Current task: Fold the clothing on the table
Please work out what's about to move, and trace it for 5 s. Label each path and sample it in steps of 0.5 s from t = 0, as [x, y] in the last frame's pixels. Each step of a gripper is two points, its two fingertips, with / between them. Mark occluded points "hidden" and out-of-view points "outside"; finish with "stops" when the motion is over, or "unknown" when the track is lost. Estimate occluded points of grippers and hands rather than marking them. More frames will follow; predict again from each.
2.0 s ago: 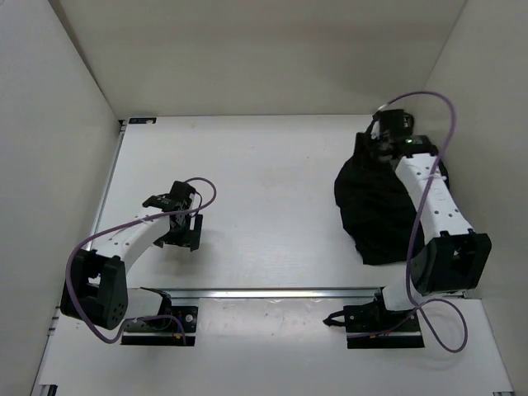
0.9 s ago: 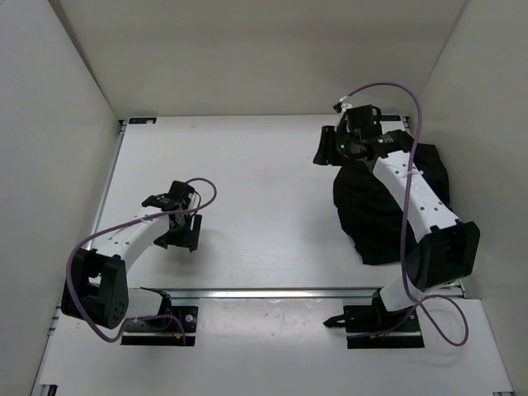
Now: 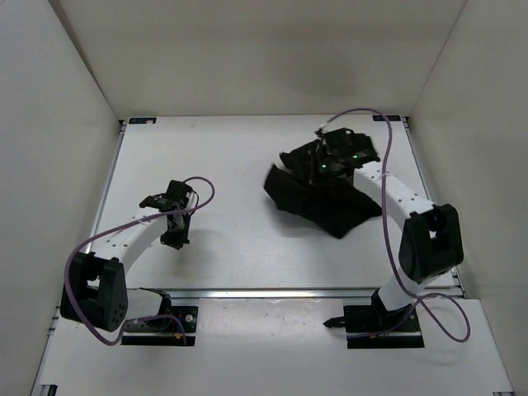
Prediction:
black pleated skirt: [323, 186] [228, 216] [226, 216] [226, 216] [219, 210] [249, 172] [300, 188] [309, 194] [307, 191] [301, 182] [276, 172]
robot's left gripper: [178, 247]/[178, 247] [169, 221]/[182, 221] [199, 248]/[209, 246] [191, 230]/[200, 225] [171, 206]/[182, 200] [138, 181]/[147, 176] [214, 228]/[224, 226] [255, 252]/[267, 249] [285, 248]/[290, 246] [255, 182]/[255, 182] [232, 166]/[232, 166]
robot's right gripper: [307, 184]/[307, 184] [267, 203]/[289, 201] [276, 223]/[289, 212] [265, 263]/[271, 239] [256, 250]/[256, 250] [270, 139]/[270, 140] [327, 244]/[328, 244] [324, 233]/[325, 233] [326, 230]/[326, 231] [340, 189]/[340, 189] [323, 162]/[323, 162]

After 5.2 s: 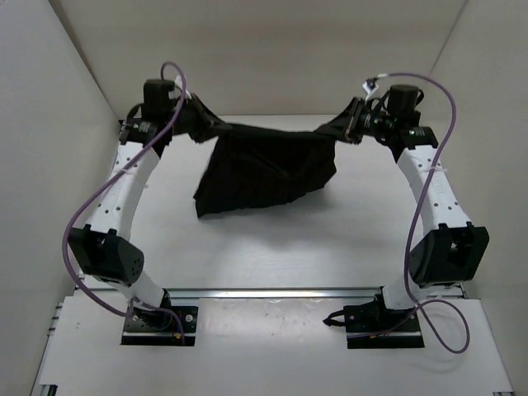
black pleated skirt: [266, 167] [265, 166] [264, 188] [264, 188] [264, 188] [264, 188] [263, 188] [266, 180] [278, 185] [281, 188] [267, 178]
robot's left gripper: [228, 127]/[229, 127] [223, 208]/[228, 203] [212, 240]/[224, 232] [213, 240]/[226, 232] [214, 239]/[226, 231] [214, 238]/[226, 230] [214, 238]/[226, 230] [194, 228]/[205, 219] [205, 223]/[218, 215] [237, 236]/[253, 229] [238, 233]/[252, 225]
robot's right gripper: [321, 131]/[321, 132] [321, 188]/[325, 193] [325, 217]/[342, 225] [314, 229]/[329, 230] [312, 223]/[323, 222] [307, 228]/[318, 227] [308, 228]/[311, 227] [282, 189]/[282, 189] [332, 239]/[343, 248] [339, 236]/[349, 241] [338, 240]/[338, 240]

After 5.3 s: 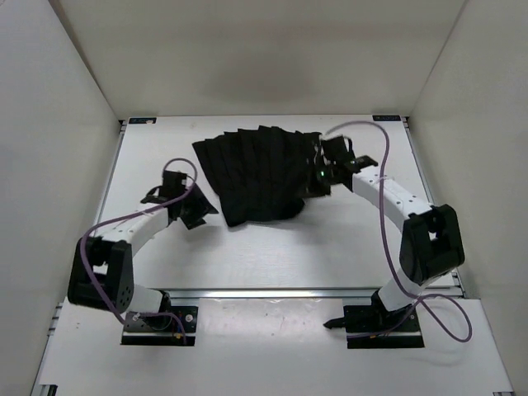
black pleated skirt: [259, 172] [283, 192] [285, 190] [287, 185] [295, 199] [293, 197] [274, 169] [265, 171] [262, 161] [270, 207] [274, 220]
robot's left gripper: [206, 221]/[218, 211] [206, 215]/[220, 206] [236, 235]/[251, 228] [232, 195]/[235, 194] [214, 232]/[228, 228] [242, 233]/[245, 233] [225, 155]/[226, 154] [212, 135]/[213, 134] [207, 113]/[207, 113] [224, 264]/[225, 264] [220, 272]/[221, 271]
robot's right gripper: [300, 196]/[300, 196] [328, 240]/[328, 240] [333, 236]/[333, 236] [337, 205]/[337, 205] [338, 247]/[338, 247] [338, 247]/[338, 247] [344, 176]/[344, 176] [334, 146]/[334, 146] [330, 117]/[330, 117] [329, 257]/[329, 257] [330, 276]/[330, 276]

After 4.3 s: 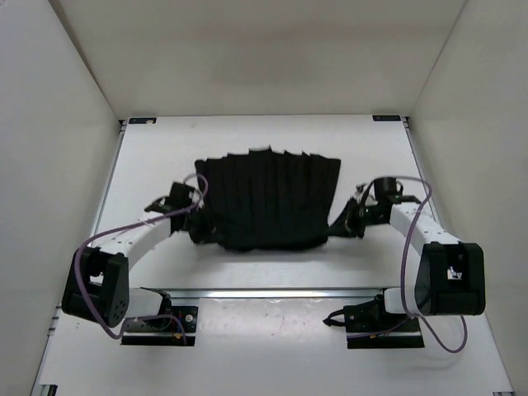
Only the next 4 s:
black pleated skirt: [268, 200] [273, 225] [273, 198] [274, 193] [276, 192] [296, 196] [294, 198] [283, 201] [281, 196]
robot's left gripper: [223, 240]/[223, 239] [222, 268]/[223, 268] [217, 186]/[224, 181] [205, 193]/[216, 182] [211, 217]/[222, 208] [245, 217]/[245, 217] [259, 217]/[259, 217] [252, 219]/[255, 216] [210, 192]/[217, 182]
robot's right gripper: [327, 233]/[327, 233] [330, 273]/[330, 273] [330, 197]/[330, 197] [335, 184]/[345, 191] [328, 202]/[335, 208] [361, 213]/[361, 213] [286, 186]/[286, 186] [259, 217]/[259, 217] [262, 211]/[277, 207]

